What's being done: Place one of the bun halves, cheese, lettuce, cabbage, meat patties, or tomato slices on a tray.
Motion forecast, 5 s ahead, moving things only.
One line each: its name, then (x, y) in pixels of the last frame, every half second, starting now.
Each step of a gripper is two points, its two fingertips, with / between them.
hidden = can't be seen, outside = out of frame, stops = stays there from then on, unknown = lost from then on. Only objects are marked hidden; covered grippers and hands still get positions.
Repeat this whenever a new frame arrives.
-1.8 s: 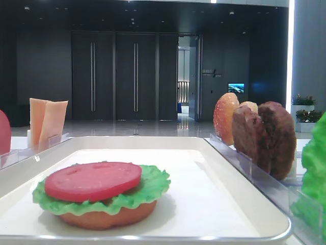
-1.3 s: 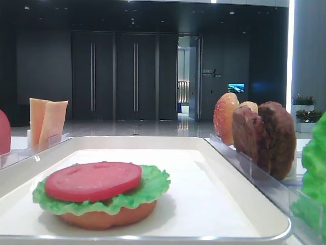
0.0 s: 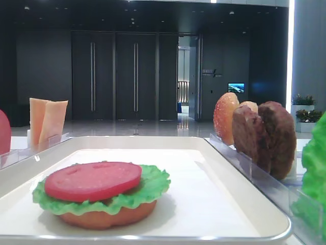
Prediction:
black robot gripper: outside outside outside outside outside (259, 15)/(311, 21) (236, 30)/(286, 34) (215, 49)/(262, 54) (212, 73)/(260, 78) (214, 96)/(261, 101) (215, 107)/(262, 112)

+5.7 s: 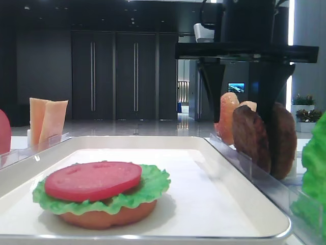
brown meat patty: (252, 140) (256, 138) (260, 136) (264, 134) (248, 73) (186, 59) (162, 73) (141, 89) (112, 102) (92, 121) (87, 137)
black robot gripper: (216, 122)/(264, 126) (228, 120)/(265, 122) (240, 117)/(267, 118) (251, 114)/(268, 113) (238, 51)/(260, 49) (184, 30)/(210, 31) (167, 44)/(188, 53) (151, 59)/(168, 77) (125, 74)/(139, 94) (106, 93)/(120, 114) (101, 108)/(116, 129)

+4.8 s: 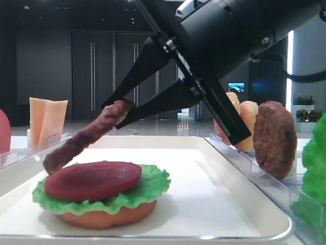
brown meat patty: (88, 136) (90, 139) (95, 142) (96, 149) (97, 156) (99, 163) (100, 169) stops
red tomato slice: (93, 181) (93, 181) (93, 181) (89, 182) (85, 183) (82, 184) stops
green lettuce leaf: (101, 190) (101, 190) (101, 190) (98, 191) (94, 191) (92, 192) stops
bottom bun half: (105, 207) (105, 207) (105, 207) (102, 208) (99, 208) stops
black robot gripper: (102, 106)/(117, 128) (103, 109)/(119, 130) (108, 113)/(123, 133) (104, 111)/(133, 143) (101, 110)/(142, 154) (101, 101)/(153, 153) (119, 66)/(172, 112) (168, 9)/(224, 40) (255, 8)/(309, 24) outside outside

